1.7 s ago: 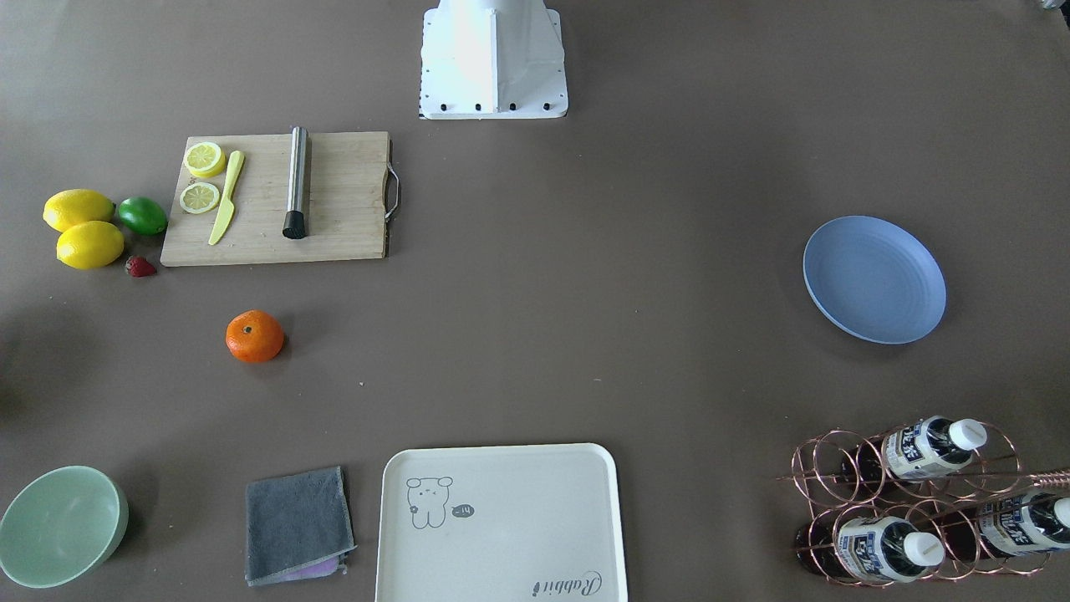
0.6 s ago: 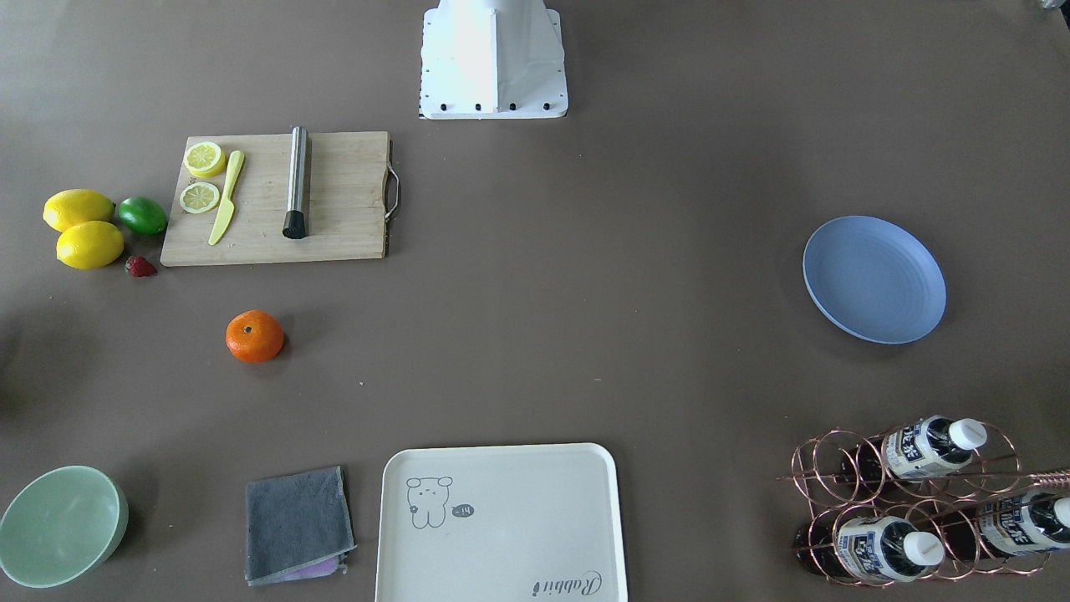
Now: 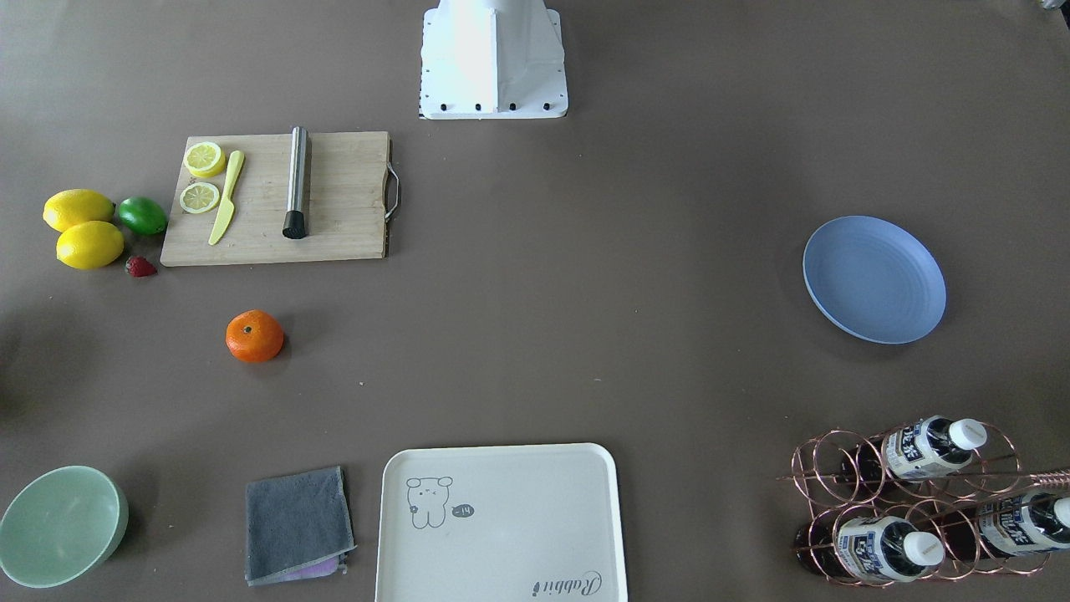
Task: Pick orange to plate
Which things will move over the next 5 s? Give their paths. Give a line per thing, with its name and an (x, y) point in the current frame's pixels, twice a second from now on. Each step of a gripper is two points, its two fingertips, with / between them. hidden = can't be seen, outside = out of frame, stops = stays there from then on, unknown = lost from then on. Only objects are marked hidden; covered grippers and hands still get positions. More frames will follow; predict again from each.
blue plate: (874, 279) (874, 279) (874, 279) (874, 279) (874, 279) (874, 279) (874, 279) (873, 280) (864, 286) (808, 290) (750, 291)
robot's left gripper: outside outside outside outside/(1034, 252) (1041, 297)/(984, 286) (978, 306)/(933, 296) (955, 305)/(917, 297) (946, 304)/(913, 296) (924, 301)/(918, 299) (894, 306)/(891, 306) (814, 287)/(812, 287)
robot's right gripper: outside outside outside outside outside outside outside outside outside outside (130, 268)/(61, 285)

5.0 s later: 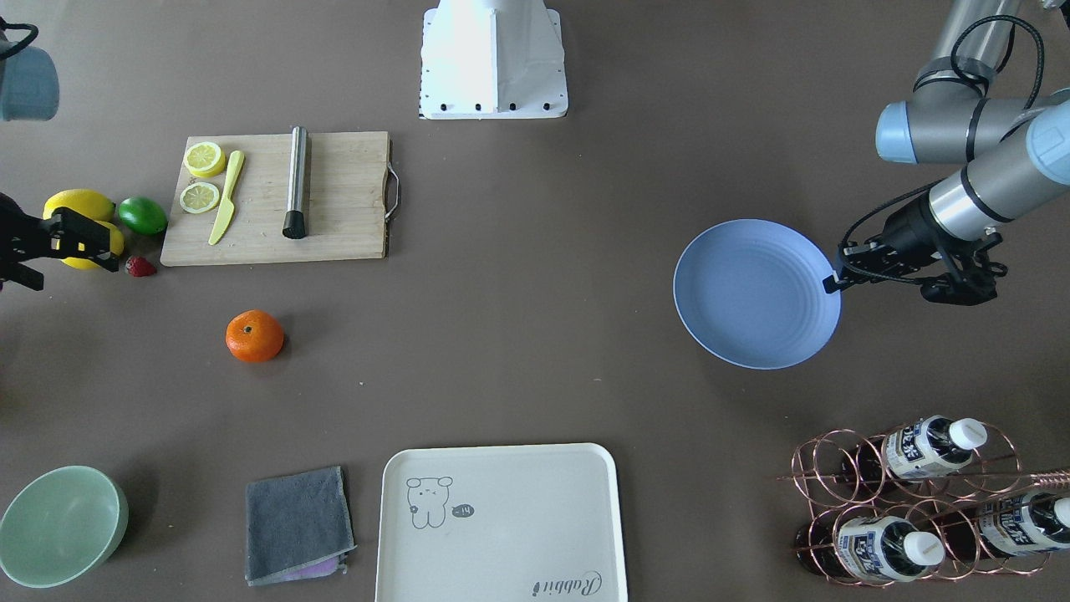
blue plate: (757, 293) (679, 275) (600, 257) (550, 245) (534, 240) (518, 234) stops
orange: (254, 336) (254, 336) (254, 336) (260, 334) (273, 329) (286, 325) (377, 271) (464, 221) (496, 207) stops
robot's left gripper: (824, 289)/(822, 289) (723, 272)/(721, 272) (650, 251)/(648, 251) (604, 229)/(602, 229) (585, 219)/(583, 219) (583, 220)/(570, 219) (621, 230)/(575, 227) (706, 255)/(658, 251) (729, 257)/(681, 254) stops
robot's right gripper: (112, 266)/(42, 284) (245, 286)/(181, 301) (276, 315)/(213, 330) (287, 330)/(225, 346) (289, 335)/(230, 349) (297, 332)/(248, 345) (404, 270)/(355, 278) (510, 210)/(464, 214) (528, 208)/(484, 211) (524, 212)/(482, 215) (526, 219)/(484, 222)

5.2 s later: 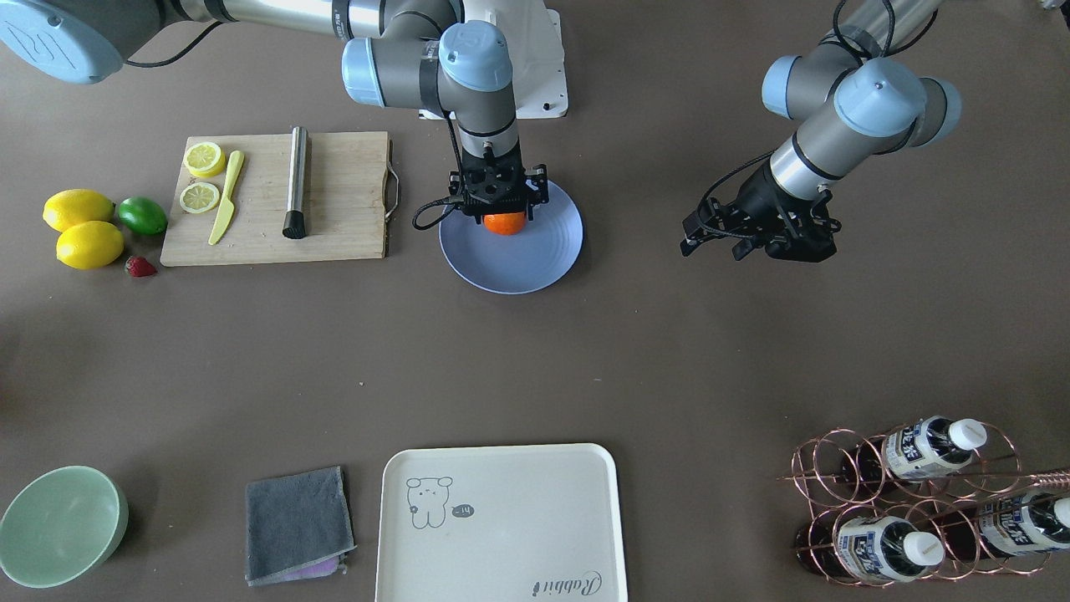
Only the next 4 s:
robot's left gripper: (728, 256)/(680, 252) (751, 254)/(703, 250) (899, 245)/(849, 238) (1059, 230)/(1002, 223) outside outside outside outside outside
robot's right gripper: (529, 218)/(483, 221) (489, 211)/(430, 216) (268, 232)/(200, 245) outside outside outside stops

